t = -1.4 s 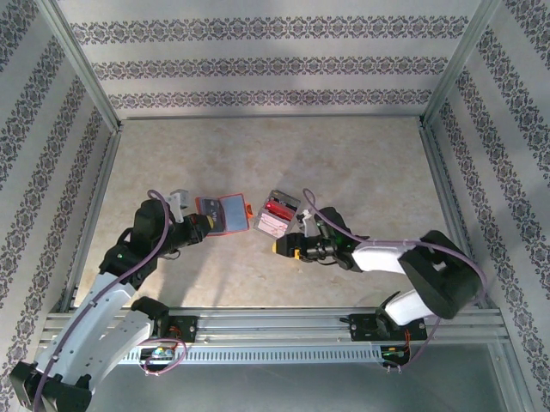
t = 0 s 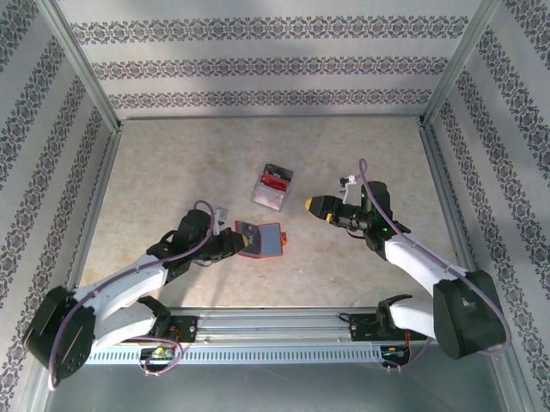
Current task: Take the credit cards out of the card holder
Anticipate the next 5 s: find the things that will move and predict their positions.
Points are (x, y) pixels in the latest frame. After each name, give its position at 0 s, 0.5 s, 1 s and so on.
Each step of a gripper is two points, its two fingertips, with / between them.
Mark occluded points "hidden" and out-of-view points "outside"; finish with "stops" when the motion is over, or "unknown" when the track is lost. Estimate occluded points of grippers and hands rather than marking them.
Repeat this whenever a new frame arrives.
orange card holder: (260, 239) (262, 240) (264, 240) (266, 240) (266, 241) (268, 241) (275, 240) stops
black credit card: (249, 238) hidden hidden hidden hidden hidden hidden hidden hidden (270, 242) (271, 242)
robot's left gripper: (246, 243)/(246, 242) (269, 243)/(269, 243) (257, 240)/(272, 233) (237, 228)/(245, 225) (251, 233)/(252, 232) (253, 234)/(254, 234) (257, 236)/(258, 235) stops
robot's right gripper: (306, 204)/(315, 208) (314, 211)/(323, 216) (315, 218)/(324, 223) (303, 218)/(311, 222) (252, 234)/(255, 234) (265, 241)/(269, 241) (289, 244)/(289, 244) (295, 246)/(295, 246) (296, 248)/(296, 248) (295, 246)/(296, 246) (285, 228)/(285, 228)

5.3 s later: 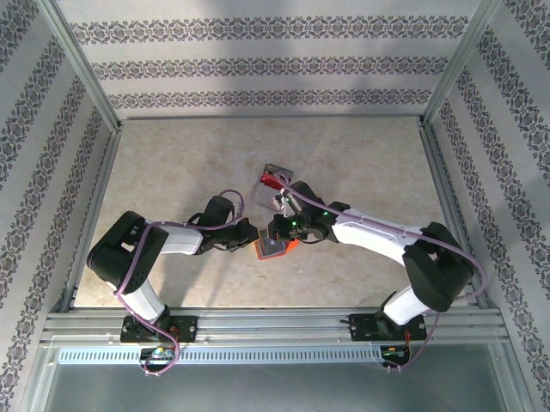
robot's left gripper: (260, 237)/(260, 237) (260, 237)/(260, 237) (260, 230)/(263, 228) (267, 227)/(269, 227) (267, 237)/(268, 236) (264, 239)/(264, 239) stops
robot's right gripper: (270, 233)/(270, 233) (293, 237)/(293, 237) (298, 248)/(298, 248) (297, 248)/(297, 248) (297, 248)/(297, 248) (301, 247)/(301, 247) (293, 226)/(296, 226) (272, 232)/(272, 232) (280, 238)/(283, 239) stops

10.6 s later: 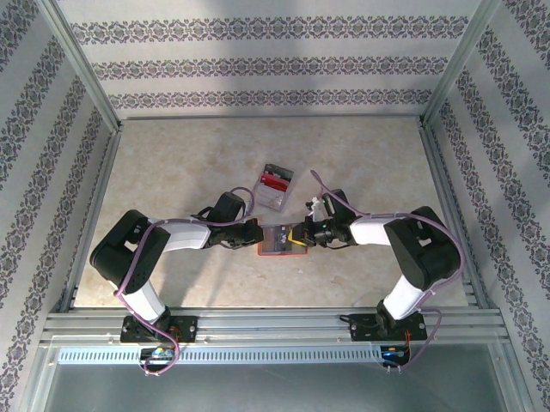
black credit card: (283, 239) (291, 226) (299, 214) (288, 210) (290, 203) (277, 208) (277, 209) (277, 209) (277, 210) (278, 174) (283, 167)
robot's left gripper: (263, 238)/(263, 238) (261, 236)/(266, 235) (248, 197)/(260, 197) (245, 185)/(260, 207) (259, 186)/(267, 220) (276, 198)/(278, 220) (277, 211)/(277, 211) (276, 211)/(276, 211) (271, 201)/(274, 218) (224, 191)/(248, 220) (207, 207)/(234, 227)
robot's right gripper: (290, 238)/(290, 238) (301, 232)/(301, 232) (306, 213)/(306, 213) (297, 211)/(297, 211) (301, 211)/(301, 210) (293, 213)/(293, 213) (291, 213)/(292, 208) (287, 214)/(287, 205) (286, 210)/(286, 210) (282, 182)/(282, 182) (278, 164)/(278, 164)

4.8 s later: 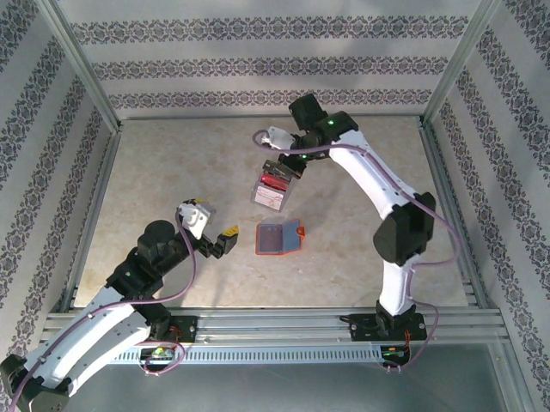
robot's left gripper: (210, 205)/(237, 226) (207, 209)/(235, 227) (208, 209)/(235, 228) (208, 209)/(235, 228) (208, 210)/(235, 228) (208, 210)/(236, 228) (205, 209)/(234, 223) (212, 219)/(239, 224) (238, 234)/(253, 233) (247, 240)/(259, 238) (252, 239)/(263, 237)
robot's right gripper: (279, 168)/(279, 168) (277, 162)/(277, 162) (277, 164)/(277, 164) (278, 168)/(278, 168) (278, 169)/(279, 166) (278, 166)/(280, 161) (284, 155)/(289, 149) (299, 189)/(308, 186) (289, 228)/(292, 228) (290, 241)/(293, 242) (297, 246)/(300, 246)

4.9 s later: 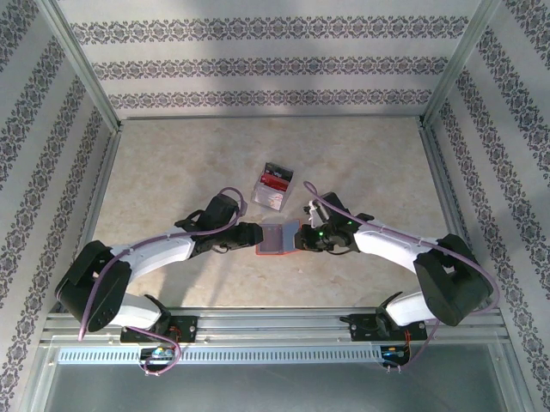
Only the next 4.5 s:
robot's left gripper: (251, 240)/(262, 237) (259, 239)/(266, 237) (263, 237)/(269, 236) (264, 239)/(269, 238) (269, 239)/(273, 238) (279, 237)/(283, 236) (292, 234)/(297, 233) (301, 235)/(305, 235) (313, 231)/(317, 231) (271, 227)/(277, 226)
robot's right gripper: (296, 244)/(298, 244) (299, 248)/(300, 248) (299, 248)/(300, 249) (299, 250)/(300, 250) (300, 251)/(301, 251) (300, 250)/(301, 250) (306, 245)/(308, 245) (320, 232)/(322, 233) (325, 233)/(328, 234) (317, 236)/(321, 238)

